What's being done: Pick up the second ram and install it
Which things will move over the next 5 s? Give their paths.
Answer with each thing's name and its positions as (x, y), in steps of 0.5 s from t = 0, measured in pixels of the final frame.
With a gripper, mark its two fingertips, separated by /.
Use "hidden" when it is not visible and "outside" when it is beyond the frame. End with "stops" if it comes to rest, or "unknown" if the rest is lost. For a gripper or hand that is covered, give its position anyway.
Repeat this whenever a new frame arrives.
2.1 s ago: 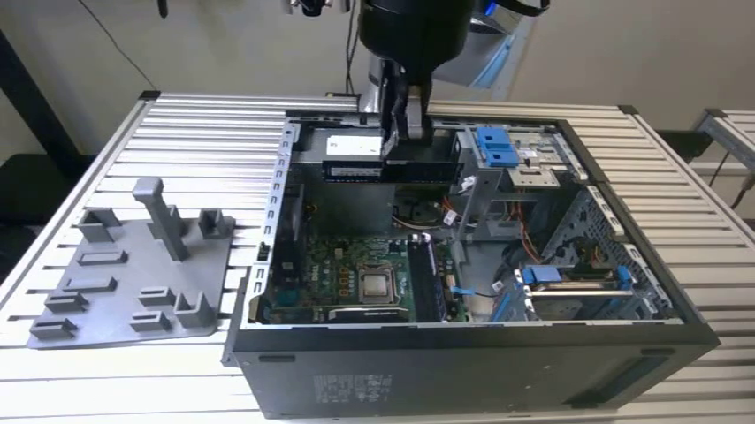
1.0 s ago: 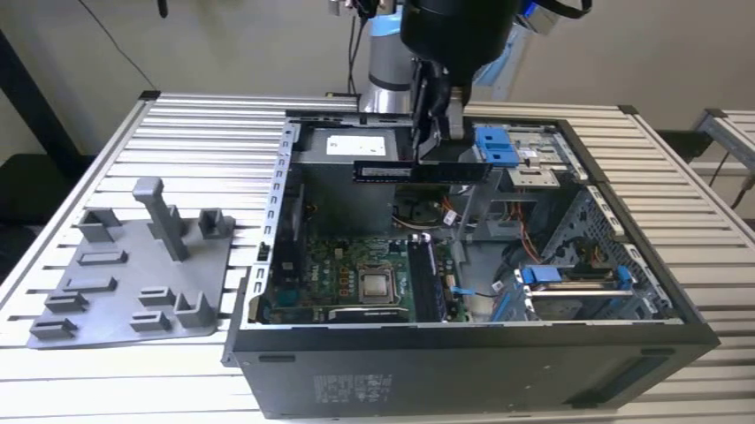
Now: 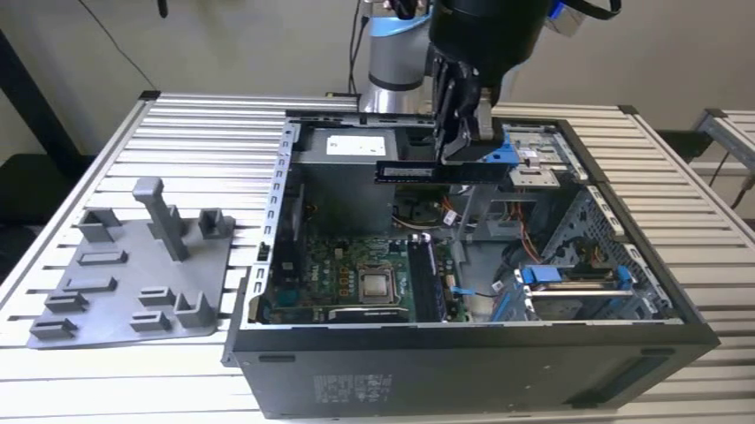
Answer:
RAM stick with white label: (442, 172) (450, 172) (457, 172) (464, 172) (467, 169) (463, 159) (461, 151) stops
gripper: (440, 173)/(441, 176) (452, 173)/(452, 176) (462, 173)/(463, 176) (465, 173)/(466, 176) (464, 171)/(465, 174) (460, 160)/(461, 163) (457, 149)/(457, 152) stops

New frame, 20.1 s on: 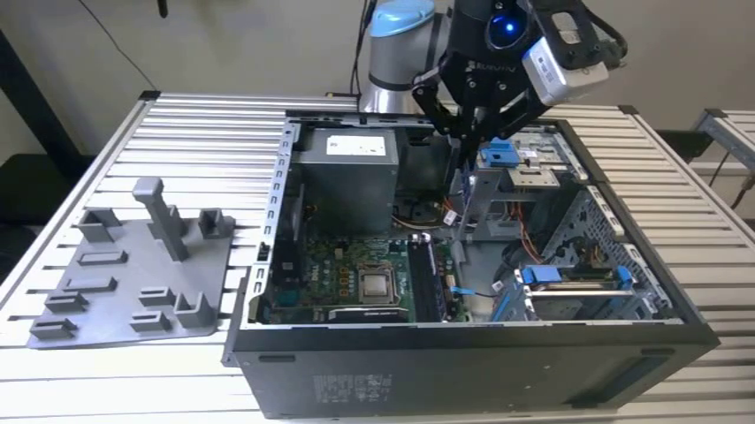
RAM stick with white label: (464, 168) (463, 170) (463, 171) (462, 173) (462, 176) (461, 178) (460, 181) (460, 184) stops
gripper: (465, 164)/(461, 164) (465, 164)/(461, 164) (465, 164)/(461, 164) (463, 168)/(459, 167) (462, 171)/(458, 171) (458, 174)/(454, 174) (457, 179)/(453, 179) stops

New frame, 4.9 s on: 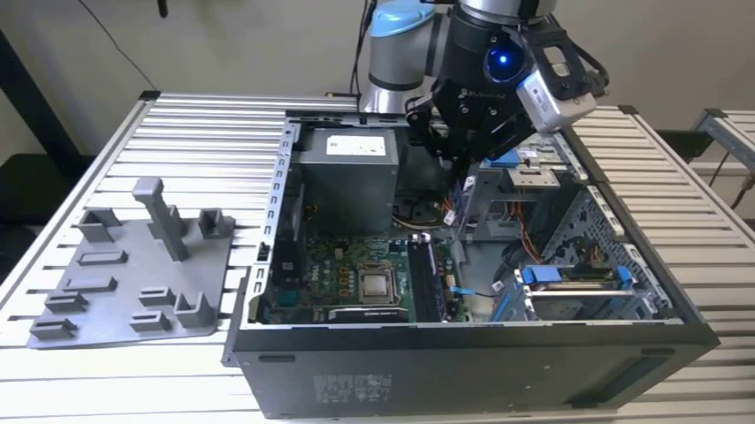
RAM stick with white label: (458, 188) (457, 191) (457, 193) (457, 196) (457, 196) (456, 198) (455, 201) (454, 204) (454, 207) stops
gripper: (455, 184)/(452, 184) (455, 186)/(451, 186) (455, 187)/(451, 187) (454, 189)/(450, 188) (454, 189)/(450, 189) (454, 190)/(450, 190) (453, 192)/(449, 192) (452, 195)/(449, 195) stops

